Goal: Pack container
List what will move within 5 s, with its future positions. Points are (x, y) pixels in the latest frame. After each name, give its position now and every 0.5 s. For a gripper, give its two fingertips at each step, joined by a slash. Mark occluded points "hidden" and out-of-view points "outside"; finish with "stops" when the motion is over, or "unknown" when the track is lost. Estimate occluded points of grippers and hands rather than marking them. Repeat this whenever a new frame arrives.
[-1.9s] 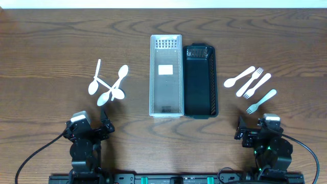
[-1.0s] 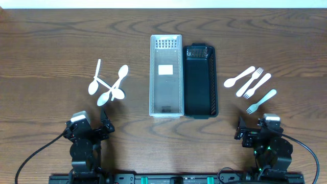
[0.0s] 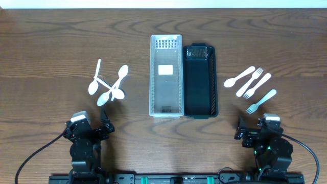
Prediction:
light teal plastic fork: (262, 101) (262, 101) (262, 101) (262, 101) (262, 101) (262, 101) (262, 101) (261, 100) (261, 92) (260, 83) (233, 83)
left gripper: (103, 108)/(78, 116) (103, 108)/(78, 116) (108, 109)/(81, 112) (105, 92)/(75, 95) (107, 77)/(77, 81) (108, 81)/(79, 84) stops
right gripper: (240, 117)/(265, 118) (242, 116)/(266, 118) (238, 112)/(263, 112) (238, 104)/(266, 104) (251, 90)/(275, 95) (252, 85)/(270, 91) (261, 93)/(271, 102) (262, 96)/(267, 100) (260, 88)/(265, 92) (258, 81)/(263, 84) (231, 82)/(235, 83)

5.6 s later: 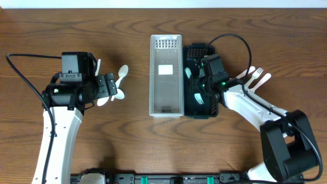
white plastic fork: (258, 86) (258, 86) (258, 86) (258, 86) (258, 86) (258, 86) (259, 87) (260, 85) (261, 72) (226, 57) (206, 74)
right gripper: (192, 85)/(197, 83) (220, 84)/(231, 87) (259, 86)/(269, 94) (258, 87)/(268, 95) (266, 70)/(275, 79) (258, 78)/(266, 86) (259, 82)/(264, 86) (260, 82)/(263, 85) (260, 69)/(264, 71) (225, 58)/(229, 59) (199, 71)/(208, 70)

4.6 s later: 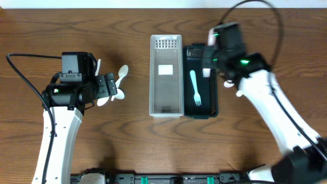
white plastic fork: (209, 53) (205, 82) stops
white plastic fork: (250, 82) (250, 82) (250, 82) (250, 82) (250, 82) (251, 84) (250, 69) (232, 66) (204, 79) (193, 84) (193, 84)
right gripper: (207, 55)/(211, 56) (196, 77)/(207, 76) (233, 53)/(248, 56) (253, 71)/(262, 78) (249, 78)/(256, 84) (251, 80)/(255, 83) (248, 68)/(252, 70) (231, 61)/(237, 64) (207, 64)/(217, 68) (207, 67)/(218, 72) (225, 71)/(235, 78)

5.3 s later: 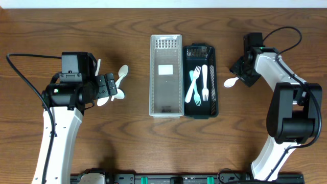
white wide-handled spoon: (240, 77) (243, 79) (247, 65) (218, 56) (204, 72) (199, 79) stops
left gripper: (108, 81)/(79, 84) (108, 81)/(79, 84) (108, 81)/(79, 84) (108, 81)/(79, 84) (108, 81)/(79, 84) (110, 82)/(80, 86) (112, 85)/(83, 91) (106, 63)/(85, 76) (108, 70)/(93, 84) (108, 74)/(96, 85) (108, 77)/(99, 87)
right gripper: (236, 73)/(245, 81) (240, 78)/(245, 82) (244, 65)/(248, 68) (216, 58)/(220, 59) (201, 66)/(209, 66) (219, 67)/(236, 71) (251, 64)/(276, 73) stops

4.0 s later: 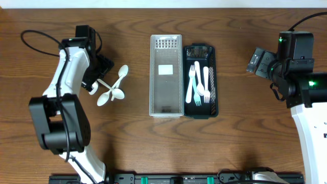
white thin-handled spoon: (109, 87) (109, 87) (109, 87) (109, 87) (110, 89) (127, 80) (148, 79) (160, 94) (164, 94) stops
left gripper: (108, 70)/(93, 84) (108, 74)/(96, 85) (108, 77)/(99, 87) (107, 81)/(101, 87) (106, 84)/(103, 87) (126, 73)/(123, 74) (151, 72)/(147, 71) (163, 82)/(158, 82) (132, 72)/(119, 72) (113, 72)/(99, 72) (116, 81)/(105, 77)

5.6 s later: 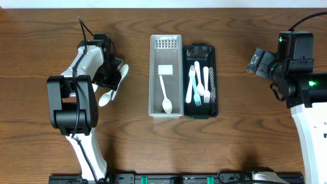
white thin-handled spoon: (111, 91) (109, 91) (110, 94) (110, 78) (156, 72) (165, 89) (161, 95) stops
left gripper: (118, 87)/(108, 83) (115, 88)/(109, 85) (114, 88)/(111, 86) (114, 73)/(110, 72) (159, 67)/(155, 66) (167, 83)/(162, 82) (140, 66)/(119, 65) (133, 73)/(116, 71) (127, 79)/(114, 76) (122, 84)/(113, 79) (120, 82)/(116, 80)

